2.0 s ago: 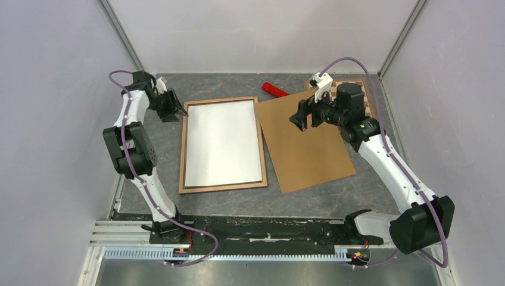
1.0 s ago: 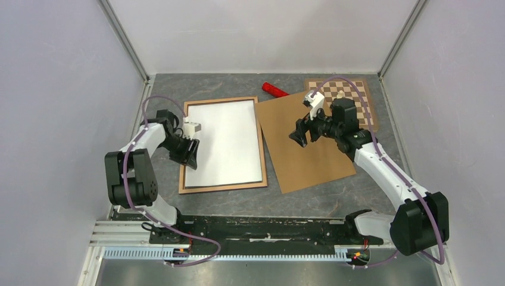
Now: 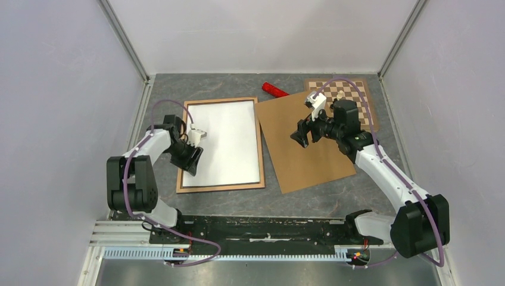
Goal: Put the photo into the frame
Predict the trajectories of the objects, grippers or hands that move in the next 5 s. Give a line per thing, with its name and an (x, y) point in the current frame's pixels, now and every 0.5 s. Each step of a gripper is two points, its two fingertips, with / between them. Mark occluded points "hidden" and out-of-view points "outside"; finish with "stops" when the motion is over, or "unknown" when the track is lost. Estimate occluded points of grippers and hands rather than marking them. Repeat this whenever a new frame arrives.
robot's left gripper: (186, 169)/(195, 174) (199, 163)/(207, 168) (200, 170)/(208, 175) (200, 168)/(208, 174) (198, 151)/(209, 158) (199, 151)/(212, 158) (201, 150)/(214, 157) (202, 147)/(215, 154) stops
robot's right gripper: (291, 135)/(304, 123) (295, 132)/(309, 121) (302, 130)/(317, 120) (308, 129)/(325, 121) (329, 137)/(346, 132) (336, 141)/(353, 135) (333, 147)/(346, 142) (332, 147)/(342, 141) (329, 145)/(336, 140) (327, 144)/(332, 141) (332, 146)/(333, 146)

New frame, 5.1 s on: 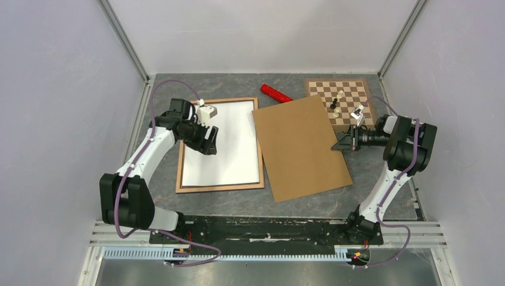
brown backing board: (300, 148) (304, 143) (309, 129) (309, 115) (304, 110) (302, 114) (304, 118) (306, 124) (302, 128) (299, 132) (285, 129)
robot's left gripper: (203, 145)/(216, 152) (203, 142)/(216, 149) (207, 135)/(220, 140) (215, 122)/(229, 124) (239, 86)/(253, 79) (262, 90)/(273, 79) (284, 104)/(295, 91) (288, 103)/(298, 91) (286, 114)/(294, 105) (281, 124)/(282, 123) (265, 122)/(265, 122)
robot's right gripper: (332, 147)/(333, 147) (336, 138)/(336, 138) (344, 122)/(344, 122) (331, 108)/(332, 107) (312, 89)/(313, 89) (308, 102)/(308, 102) (307, 105)/(308, 105) (302, 111)/(303, 111) (293, 118)/(300, 111) (295, 117)/(304, 108) (299, 115)/(307, 106)

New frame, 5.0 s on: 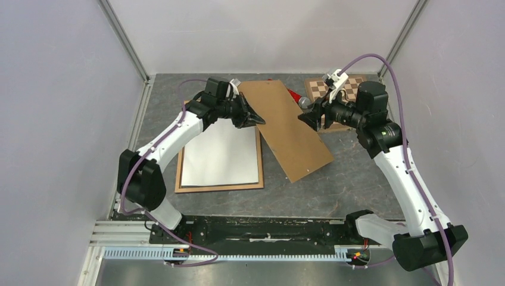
brown backing board: (284, 128) (259, 128) (250, 136) (256, 139) (257, 140) (257, 140) (258, 139) (260, 137) (260, 136) (262, 130) (259, 117)
robot's left gripper: (264, 122)/(264, 122) (230, 123)/(230, 123) (222, 138)/(222, 138) (225, 142)/(225, 142) (224, 145)/(224, 145) (222, 145)/(222, 145) (221, 140)/(221, 140) (218, 126)/(222, 132) (194, 123)/(204, 127) (173, 131)/(188, 133) (169, 137)/(184, 138)
robot's right gripper: (299, 115)/(308, 106) (296, 120)/(308, 109) (287, 135)/(299, 122) (285, 149)/(292, 133) (288, 148)/(291, 138) (289, 148)/(290, 143) (290, 148)/(290, 148) (290, 146)/(291, 145) (290, 141)/(290, 141) (289, 130)/(289, 130) (286, 115)/(286, 115)

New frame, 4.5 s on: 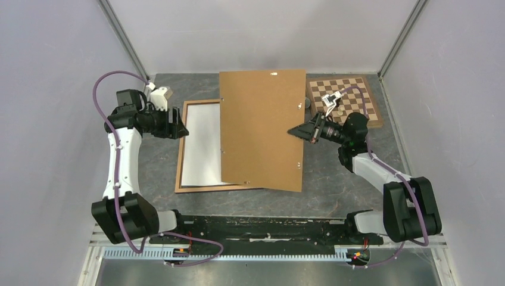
brown backing board: (262, 130) (259, 117) (258, 112) (258, 113) (258, 115) (260, 115) (263, 111) (267, 103) (271, 100) (272, 117) (265, 128)
wooden picture frame with white sheet: (220, 145) (220, 145) (220, 145) (220, 145) (220, 145) (221, 145) (225, 146) (232, 148) (241, 151) (246, 149) (246, 149)
robot's left gripper: (173, 130)/(188, 133) (169, 137)/(184, 138) (170, 139)/(180, 138) (173, 138)/(182, 136) (177, 138)/(185, 137) (182, 139)/(186, 138) (185, 139)/(187, 138) (196, 141)/(198, 140) (203, 143)/(206, 142) (206, 143)/(209, 142) (202, 144)/(212, 141)
robot's right gripper: (289, 131)/(289, 130) (286, 115)/(286, 115) (284, 112)/(284, 112) (284, 114)/(284, 114) (284, 115)/(285, 115) (287, 115)/(287, 115) (289, 115)/(289, 115) (294, 104)/(295, 104) (298, 105)/(298, 105) (297, 117)/(297, 117) (290, 126)/(290, 126)

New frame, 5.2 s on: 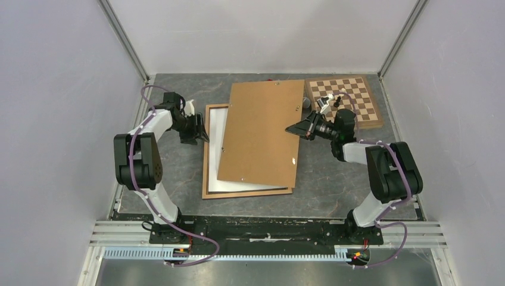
brown backing board: (262, 133) (255, 133) (251, 136) (248, 138) (248, 140) (247, 142) (246, 144) stops
robot's left gripper: (198, 143)/(209, 140) (193, 143)/(204, 141) (186, 142)/(201, 141) (182, 140)/(197, 139) (182, 140)/(197, 139) (182, 139)/(197, 139) (183, 139)/(198, 139) (185, 140)/(199, 139) (187, 144)/(202, 143) (191, 146)/(205, 144) (195, 146)/(209, 145)
robot's right gripper: (286, 129)/(286, 129) (280, 128)/(280, 128) (274, 130)/(274, 130) (272, 132)/(272, 132) (272, 133)/(272, 133) (271, 134)/(271, 134) (270, 135)/(271, 136) stops

